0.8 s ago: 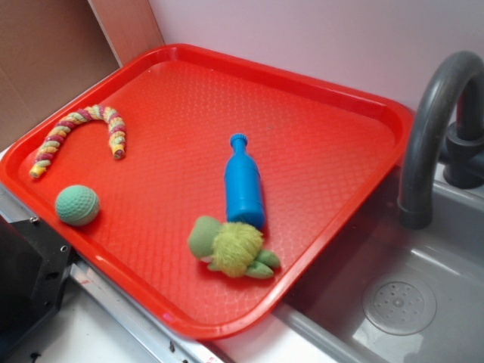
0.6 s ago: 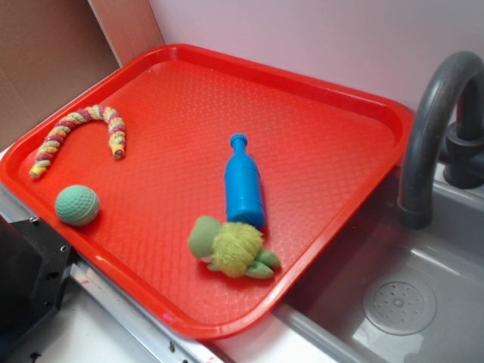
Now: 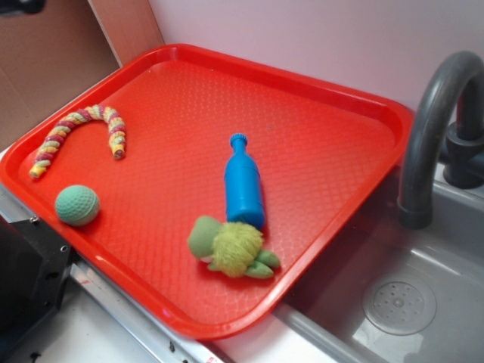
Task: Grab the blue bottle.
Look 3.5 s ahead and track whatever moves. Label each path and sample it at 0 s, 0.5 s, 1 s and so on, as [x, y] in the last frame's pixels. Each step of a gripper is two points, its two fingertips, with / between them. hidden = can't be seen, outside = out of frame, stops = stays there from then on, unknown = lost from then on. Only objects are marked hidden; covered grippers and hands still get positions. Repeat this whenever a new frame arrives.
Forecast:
blue plastic bottle: [244, 188] [244, 188] [244, 188] [244, 188] [244, 188] [245, 186] [233, 163] [141, 37]
robot's right gripper: outside/[33, 12] [88, 40]/[153, 19] [164, 96]/[229, 82] [199, 156]/[263, 148] [217, 191]/[277, 182] [228, 196]/[285, 191] [219, 166]/[266, 159] [145, 40]/[194, 22]

